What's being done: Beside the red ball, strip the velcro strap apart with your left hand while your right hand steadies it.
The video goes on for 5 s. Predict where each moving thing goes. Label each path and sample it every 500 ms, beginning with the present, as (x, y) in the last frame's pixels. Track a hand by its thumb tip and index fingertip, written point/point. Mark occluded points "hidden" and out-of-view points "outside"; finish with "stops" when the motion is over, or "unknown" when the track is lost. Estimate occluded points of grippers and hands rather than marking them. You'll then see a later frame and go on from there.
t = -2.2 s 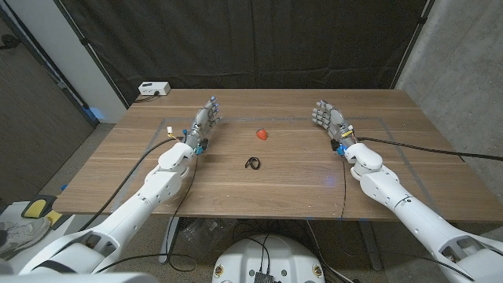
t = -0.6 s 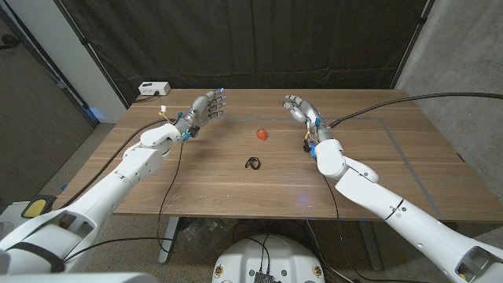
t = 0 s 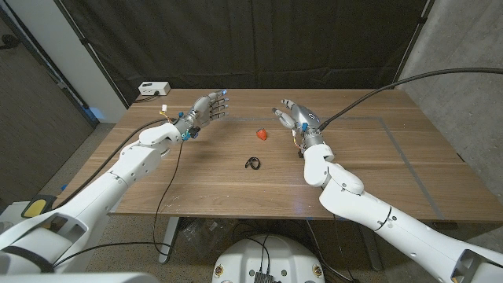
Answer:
left robot hand: (219, 94)/(225, 91) (223, 95)/(230, 92) (228, 95)/(235, 93) (228, 97)/(235, 95) (224, 100)/(231, 99) (218, 99)/(225, 99) (218, 97)/(225, 100) (218, 98)/(226, 102) (221, 97)/(229, 101) (224, 94)/(232, 99) (225, 92)/(232, 98)
right robot hand: (273, 109)/(282, 101) (265, 118)/(274, 107) (254, 128)/(263, 116) (245, 138)/(258, 126) (241, 147)/(256, 135) (238, 153)/(253, 141) (236, 157)/(250, 147) (238, 161)/(250, 153) (243, 164)/(251, 159) (245, 166)/(252, 161) (249, 164)/(253, 162)

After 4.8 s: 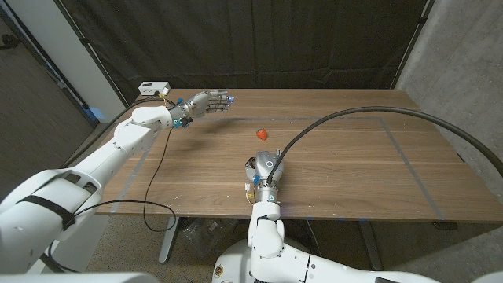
black velcro strap: (252, 164) (253, 163) (255, 160) (258, 150) (262, 138) (266, 128) (269, 122) (267, 116) (264, 112) (262, 109) (260, 107)
left robot hand: (225, 93)/(232, 98) (225, 91)/(233, 97) (225, 90)/(233, 97) (229, 92)/(236, 98) (235, 92)/(243, 96) (239, 96)/(247, 98) (241, 105)/(250, 99) (245, 113)/(255, 104) (250, 117)/(259, 107) (255, 119)/(266, 108) (254, 117)/(266, 106)
right robot hand: (248, 164)/(252, 162) (251, 164)/(254, 162) (252, 162)/(255, 160) (255, 152)/(258, 149) (258, 140)/(262, 138) (262, 131)/(267, 128) (265, 125)/(270, 121) (263, 119)/(269, 117) (260, 116)/(266, 114) (258, 115)/(264, 112) (255, 112)/(263, 110)

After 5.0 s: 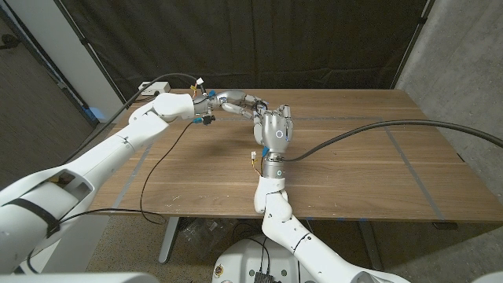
black velcro strap: (260, 107) (256, 106) (255, 106) (255, 107) (261, 112) (270, 118) (274, 115) (277, 113) (284, 114) (293, 111) (293, 107)
left robot hand: (254, 117)/(266, 106) (251, 110)/(266, 104) (250, 109)/(266, 104) (250, 109)/(267, 103) (252, 113)/(264, 108) (253, 120)/(263, 110) (254, 124)/(266, 108) (255, 129)/(268, 107) (257, 129)/(269, 106) (257, 128)/(268, 106) (259, 124)/(269, 107)
right robot hand: (255, 112)/(263, 110) (249, 112)/(258, 110) (248, 111)/(256, 110) (248, 111)/(256, 110) (257, 116)/(265, 114) (270, 122)/(276, 119) (271, 119)/(277, 118) (273, 117)/(278, 117) (280, 120)/(284, 119) (289, 118)/(291, 116) (290, 114)/(292, 112)

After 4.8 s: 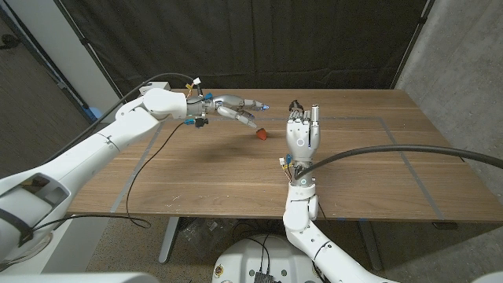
black velcro strap: (296, 107) (289, 107) (283, 108) (285, 108) (288, 109) (290, 110) (293, 111) (296, 112) (297, 112) (304, 112) (308, 112)
left robot hand: (256, 127)/(267, 108) (263, 120)/(273, 106) (269, 114)/(278, 104) (272, 113)/(280, 106) (275, 111)/(281, 108) (277, 112)/(283, 110) (279, 115)/(284, 112) (279, 112)/(282, 111) (281, 108)/(284, 107) (273, 102)/(277, 86) (264, 98)/(268, 69)
right robot hand: (292, 114)/(295, 112) (286, 114)/(289, 112) (282, 115)/(284, 112) (283, 115)/(285, 112) (284, 115)/(286, 113) (288, 116)/(290, 114) (294, 117)/(296, 115) (299, 119)/(301, 116) (304, 119)/(306, 117) stops

